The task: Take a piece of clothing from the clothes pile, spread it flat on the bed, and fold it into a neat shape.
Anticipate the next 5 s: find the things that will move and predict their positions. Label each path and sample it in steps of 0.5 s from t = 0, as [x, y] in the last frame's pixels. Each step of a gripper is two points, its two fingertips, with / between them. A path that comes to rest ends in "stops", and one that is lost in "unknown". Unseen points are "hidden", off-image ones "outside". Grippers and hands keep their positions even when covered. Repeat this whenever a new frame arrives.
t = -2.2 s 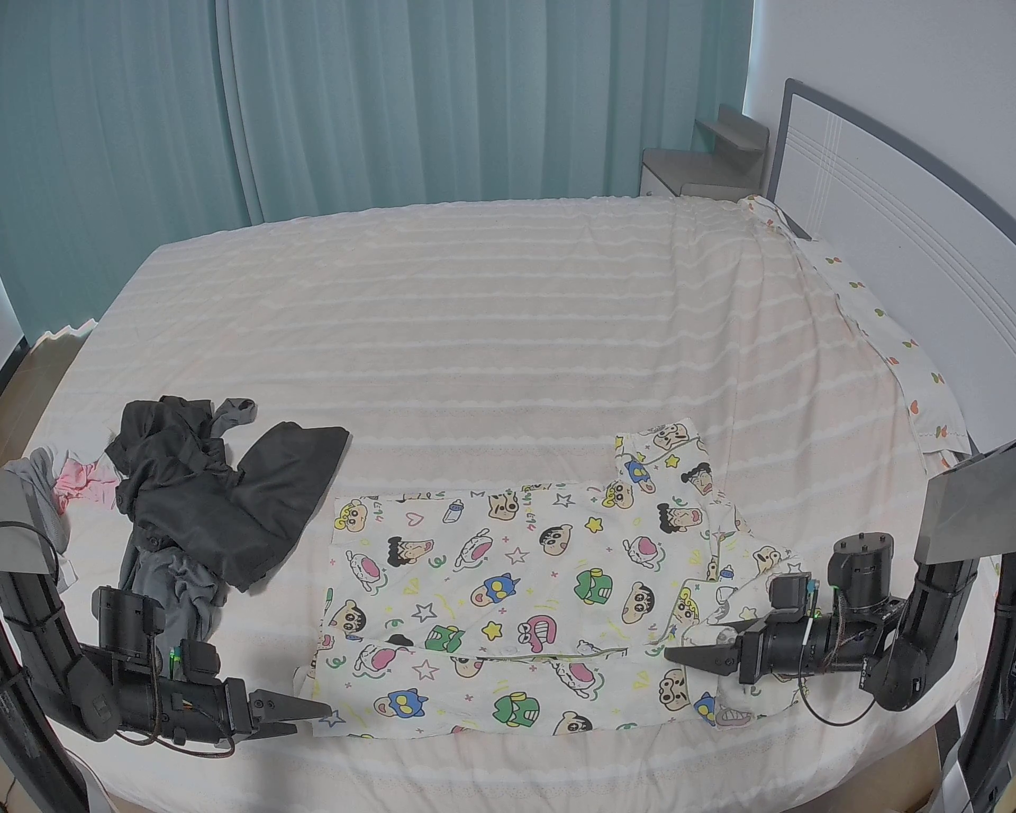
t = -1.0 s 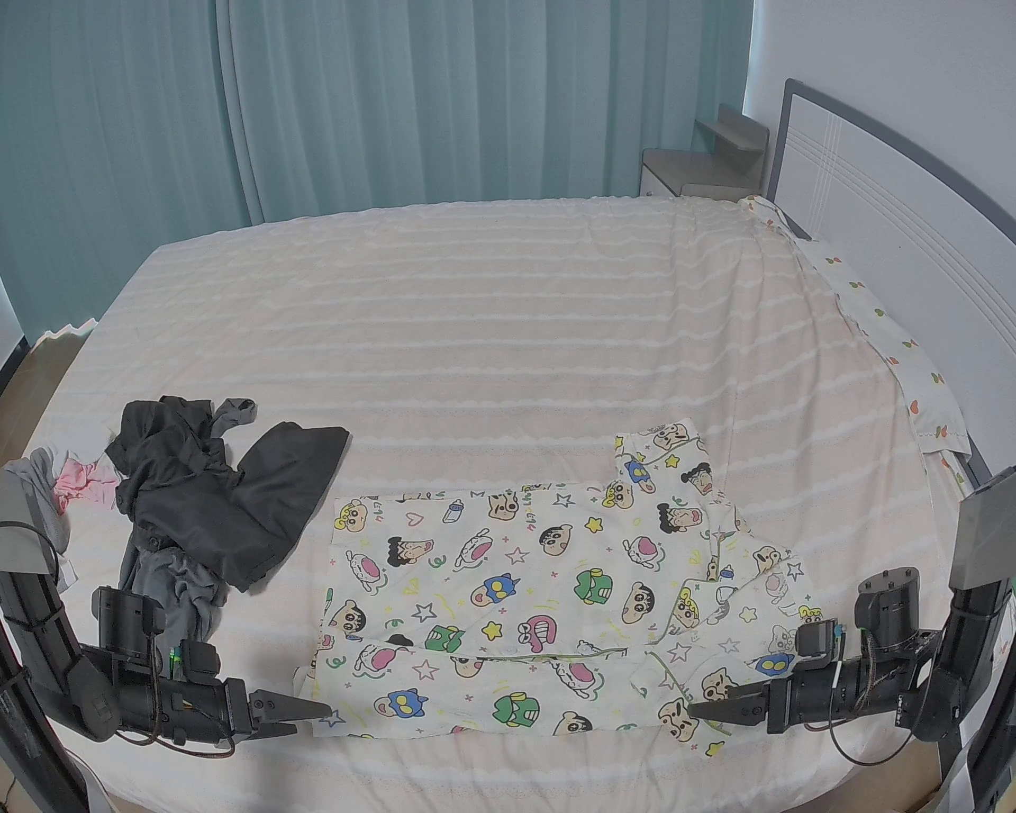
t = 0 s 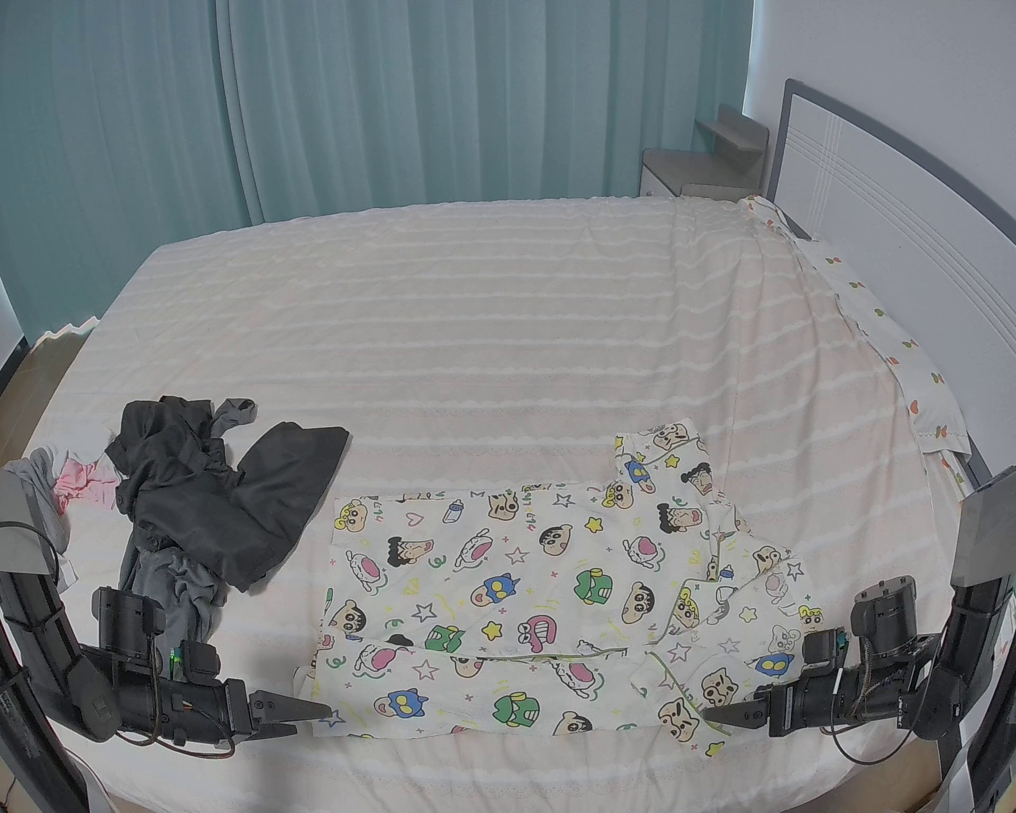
robot's right gripper: [706, 706]/[755, 691] [703, 702]/[746, 690] [730, 696]/[732, 695] [751, 663]/[753, 663] [764, 644]/[766, 644] [768, 631]/[770, 631] [761, 620]/[770, 622] [762, 600]/[800, 612] [679, 600]/[717, 618] [637, 627]/[679, 644] [627, 666]/[675, 675]

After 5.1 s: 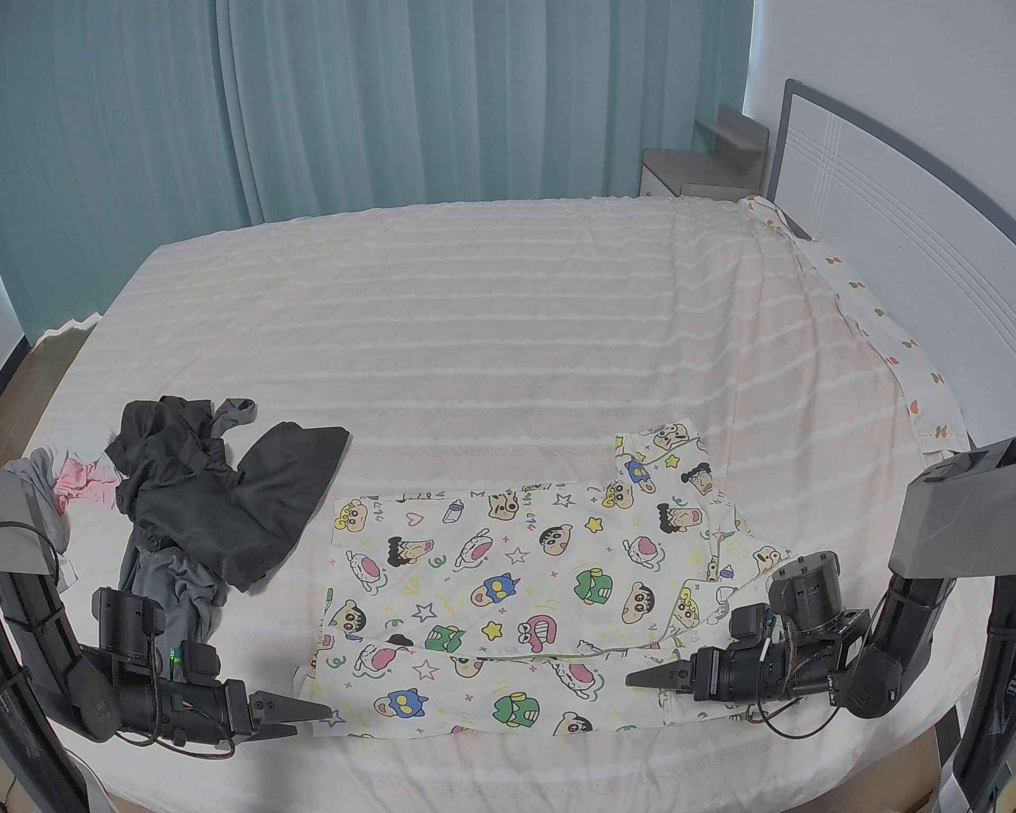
robot's left gripper: [293, 728]/[324, 710] [293, 728]/[324, 710] [294, 726]/[326, 708] [295, 726]/[326, 709] [266, 639]/[310, 613] [295, 515]/[349, 487] [331, 526]/[388, 509] [349, 528]/[373, 522] [346, 511]/[349, 511] [343, 499]/[346, 498] [357, 497]/[361, 496]
robot's right gripper: [627, 672]/[676, 680] [640, 672]/[687, 680] [692, 599]/[728, 622] [702, 597]/[737, 621] [702, 598]/[736, 621] [702, 604]/[737, 626] [700, 621]/[738, 636] [701, 616]/[739, 632] [703, 529]/[743, 557] [677, 468]/[725, 489] [659, 476]/[711, 486]

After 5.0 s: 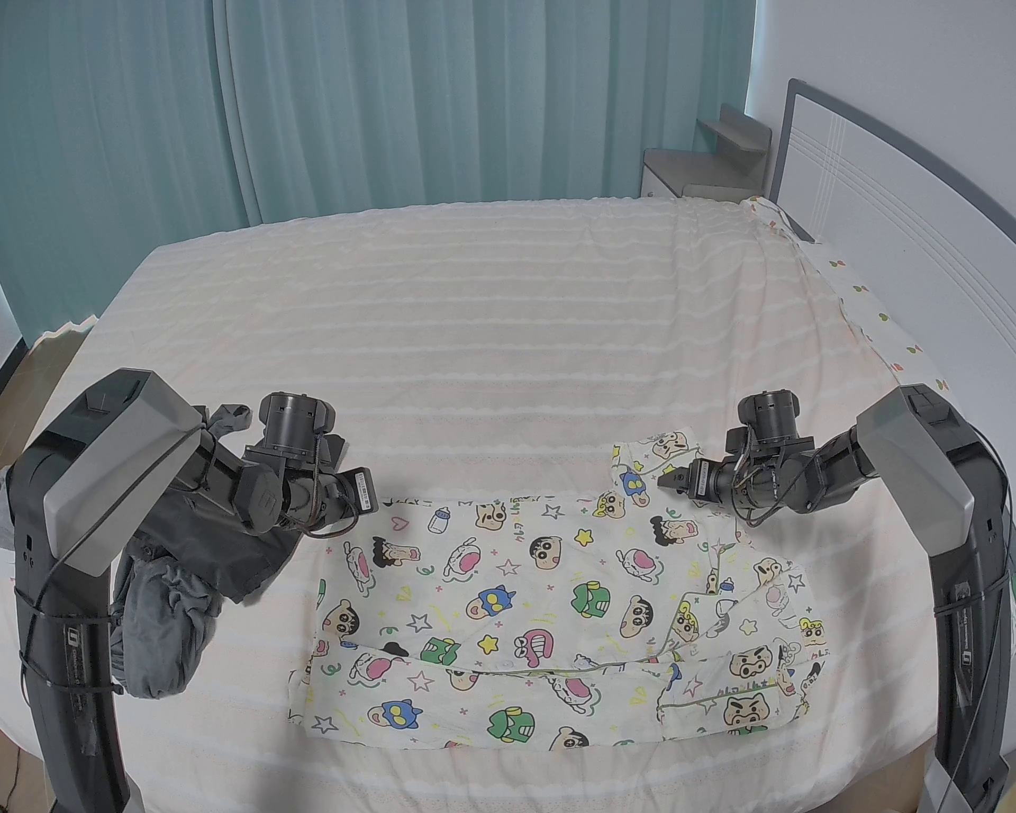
robot's left gripper: [357, 497]/[361, 496] [355, 503]/[358, 502] [348, 495]/[351, 494] [346, 492]/[350, 491] [346, 492]/[349, 491] [347, 493]/[350, 492] [345, 490]/[348, 489] [341, 473]/[344, 472] [338, 475]/[341, 474] [331, 477]/[334, 476] [328, 496]/[332, 495]
robot's right gripper: [659, 476]/[711, 486] [675, 481]/[683, 482] [703, 469]/[706, 469] [686, 471]/[722, 479] [659, 462]/[709, 478] [649, 473]/[687, 484] [685, 472]/[687, 472] [701, 457]/[703, 457] [708, 460]/[710, 461] [730, 473]/[732, 474] [742, 509]/[744, 509]

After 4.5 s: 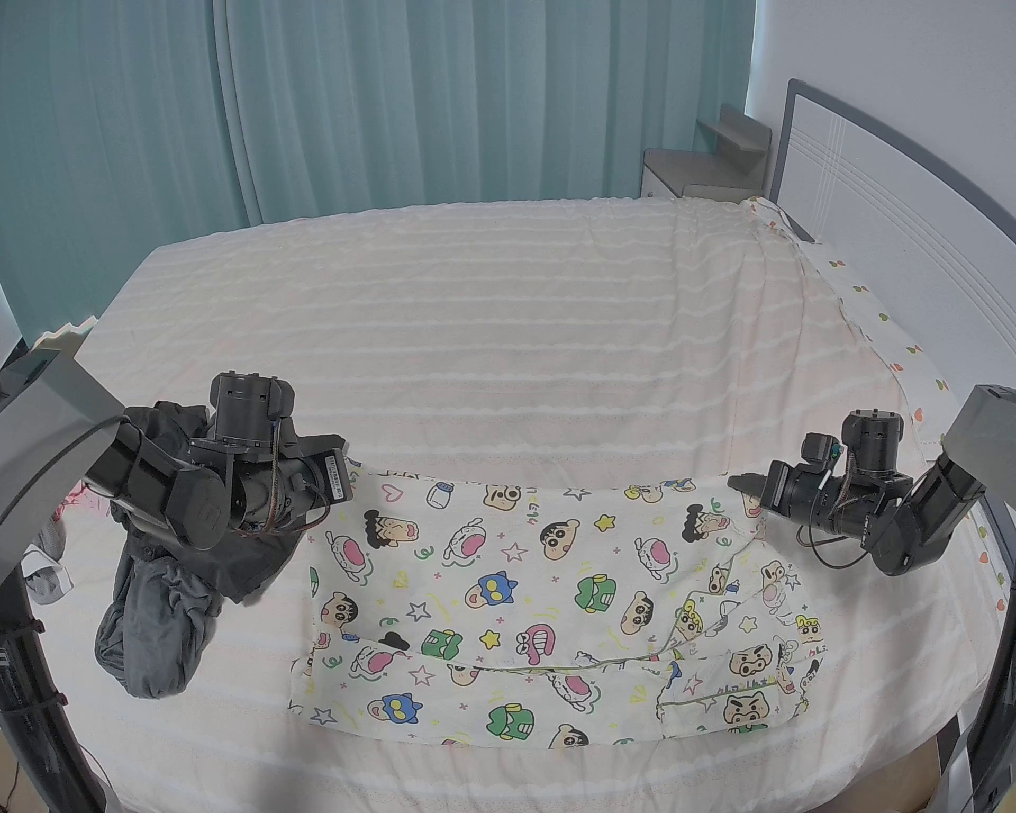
white cartoon-print pajama shirt: [554, 610] [554, 627] [554, 653] [557, 661] stops
robot's left gripper: [331, 477]/[334, 476] [328, 496]/[332, 495] [321, 551]/[325, 550] [326, 607]/[329, 606] [331, 628]/[335, 628] [298, 627]/[367, 621] [265, 607]/[311, 570] [251, 656]/[256, 605] [253, 692]/[263, 653] stops
robot's right gripper: [730, 473]/[732, 474] [742, 509]/[744, 509] [742, 581]/[744, 581] [737, 638]/[739, 638] [733, 681]/[735, 680] [713, 690]/[751, 671] [754, 634]/[789, 628] [761, 583]/[797, 579] [737, 587]/[776, 584] [730, 603]/[771, 601] [744, 609]/[750, 609]

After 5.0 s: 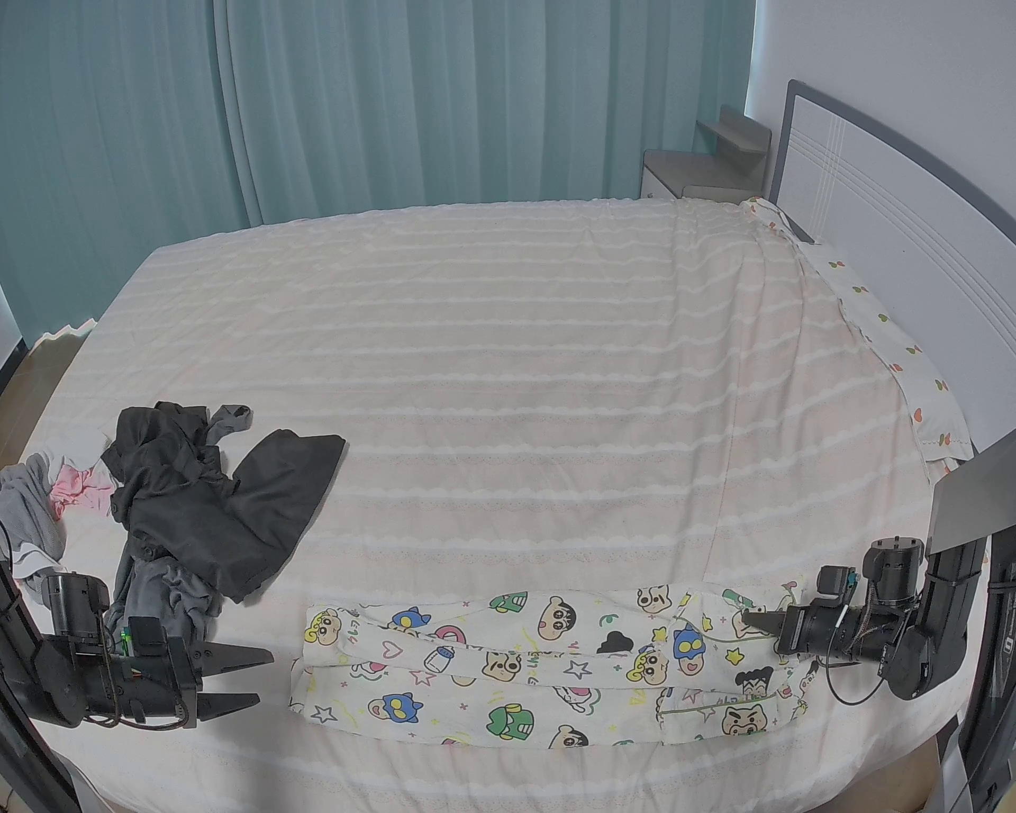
white cartoon-print pajama shirt: [557, 665] [557, 665] [560, 662] [559, 663] [559, 664] [559, 664] [559, 664] [559, 660] [557, 625] [557, 608] [557, 602]
robot's left gripper: [254, 696]/[265, 656] [254, 696]/[265, 656] [255, 696]/[265, 656] [255, 696]/[265, 656] [255, 696]/[265, 657] [255, 697]/[266, 658] [256, 700]/[268, 662] [260, 709]/[275, 679] [261, 710]/[276, 680] [256, 704]/[278, 675] [292, 678]/[339, 632]
robot's right gripper: [744, 609]/[750, 609] [750, 593]/[751, 592] [739, 549]/[741, 549] [725, 546]/[727, 546] [715, 549]/[754, 548] [708, 561]/[750, 563] [722, 605]/[763, 612] [775, 549]/[801, 579] [829, 510]/[836, 556] [785, 600]/[820, 618] [764, 633]/[803, 651]

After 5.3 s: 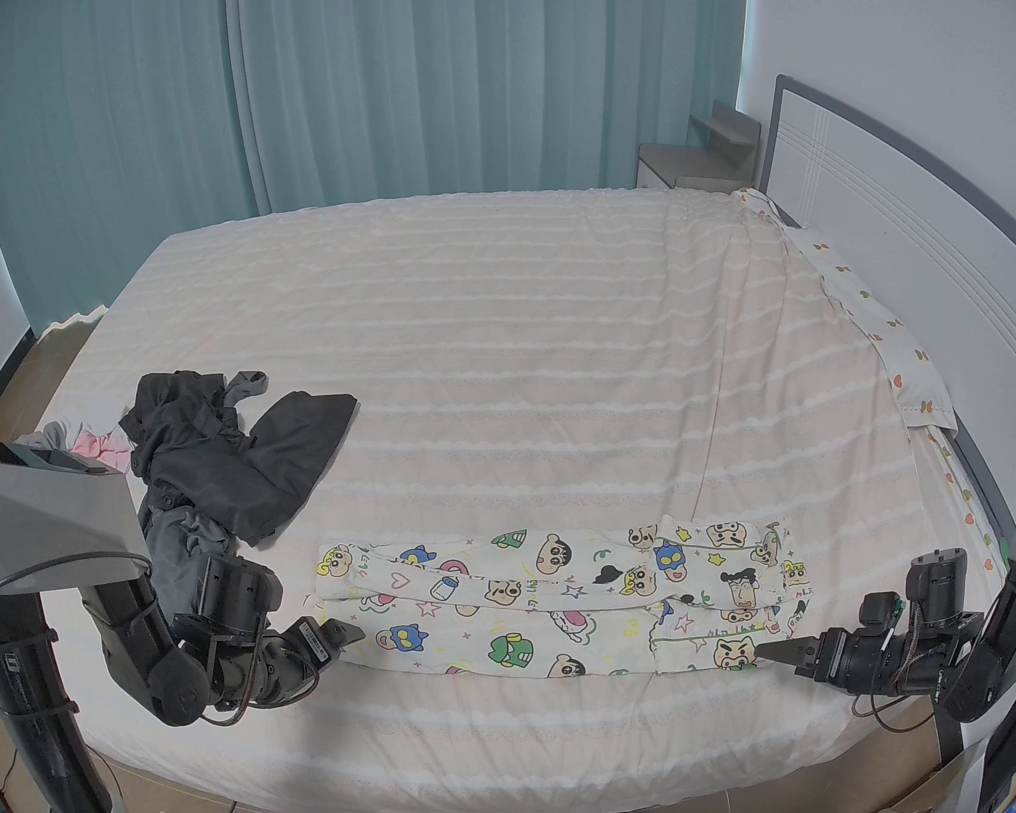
robot's left gripper: [306, 676]/[359, 632] [306, 662]/[358, 618] [326, 647]/[328, 645] [319, 663]/[322, 661] [321, 672]/[325, 670] [297, 687]/[354, 649] [271, 592]/[341, 588] [299, 582]/[366, 590] [310, 590]/[374, 597] [322, 593]/[373, 598] [342, 594]/[346, 595]
robot's right gripper: [758, 643]/[797, 661] [756, 646]/[796, 663] [754, 648]/[794, 665] [752, 650]/[792, 667] [751, 651]/[792, 667] [750, 653]/[791, 669] [745, 661]/[787, 676] stops

